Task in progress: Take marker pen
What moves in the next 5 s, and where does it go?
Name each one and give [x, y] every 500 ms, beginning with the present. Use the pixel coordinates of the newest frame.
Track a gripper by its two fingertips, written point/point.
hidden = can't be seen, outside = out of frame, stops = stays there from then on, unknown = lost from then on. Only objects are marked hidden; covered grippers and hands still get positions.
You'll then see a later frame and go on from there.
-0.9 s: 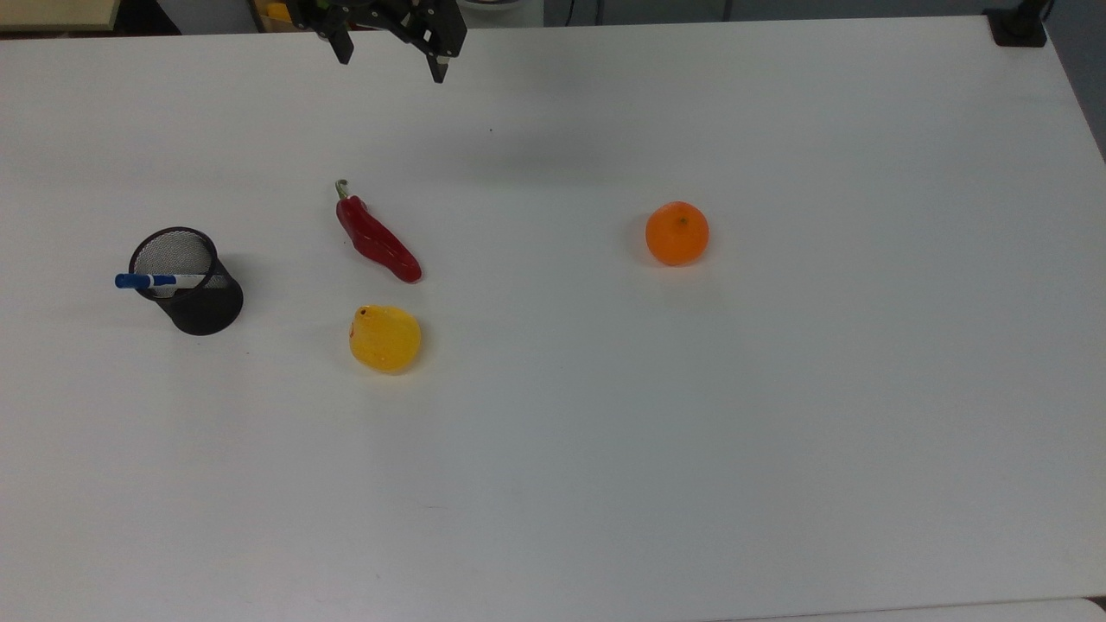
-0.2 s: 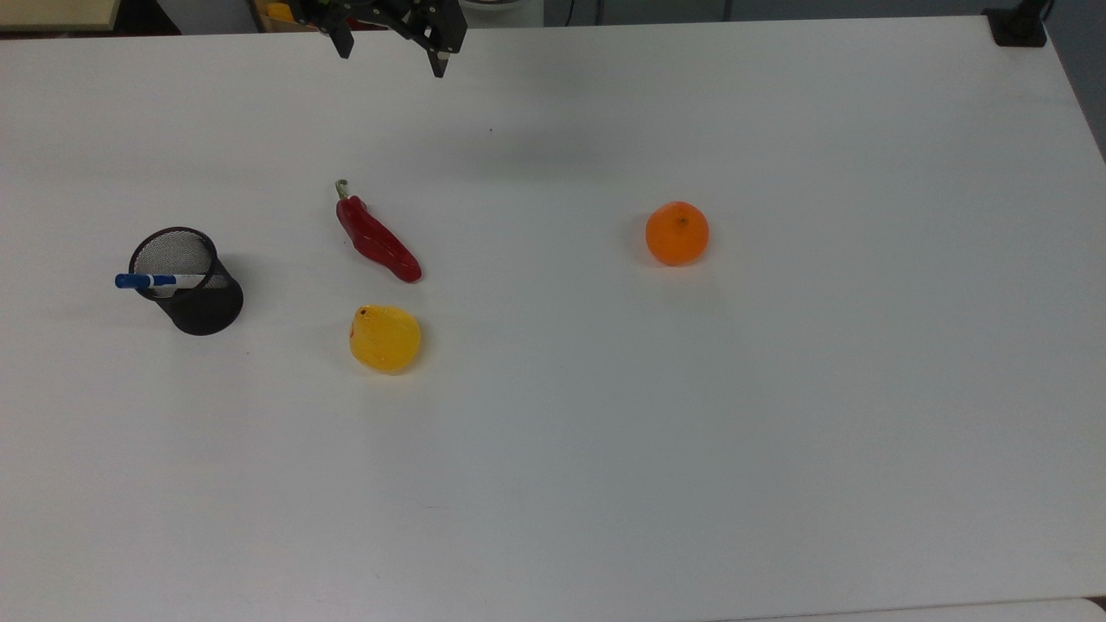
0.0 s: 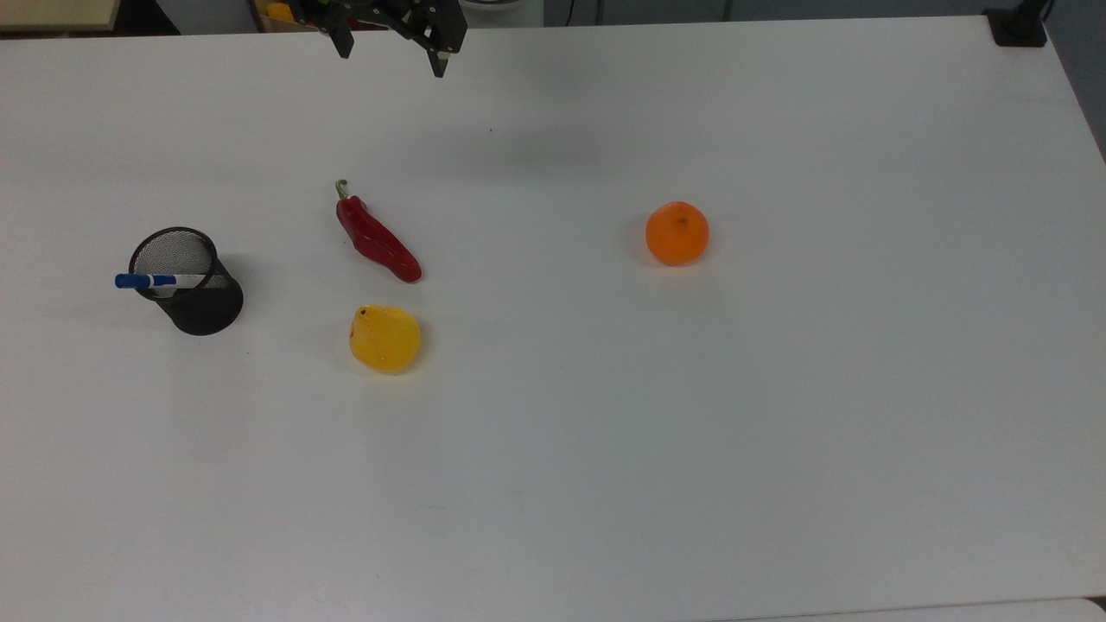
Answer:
gripper: [353, 54]/[438, 72] [348, 53]/[434, 70] [324, 48]/[410, 70] [244, 72]/[327, 100] [203, 120]/[283, 151] [152, 168]/[225, 204] [123, 220]/[189, 259] [109, 255]/[157, 292] [119, 279]/[148, 300] [123, 284]/[144, 299] [128, 288]/[139, 297]

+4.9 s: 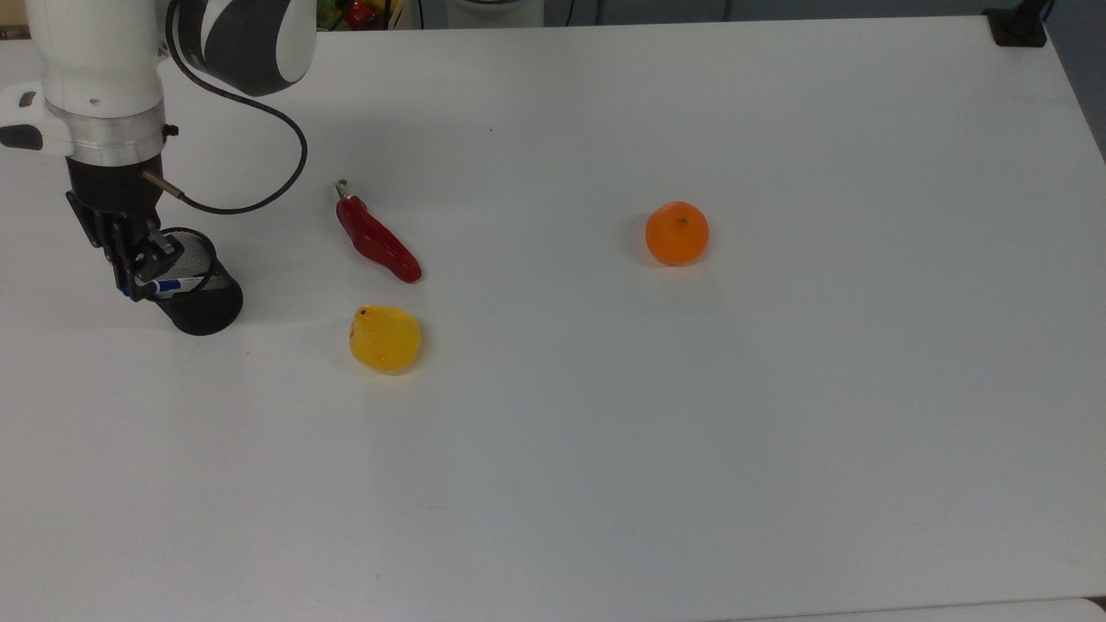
blue and white marker pen: [178, 285] [139, 272] [168, 228] [221, 186] [364, 162] [447, 170] [510, 176] hidden hidden [515, 195] [515, 195]
gripper: [128, 289]/[139, 297] [88, 271]/[99, 280] [31, 215]/[42, 224] [170, 197]/[183, 205] [334, 185]/[349, 189] [456, 201]/[472, 203] [506, 225]/[519, 226] [508, 232]/[524, 233] [478, 232]/[547, 234] [383, 178]/[464, 191] [285, 93]/[369, 115]

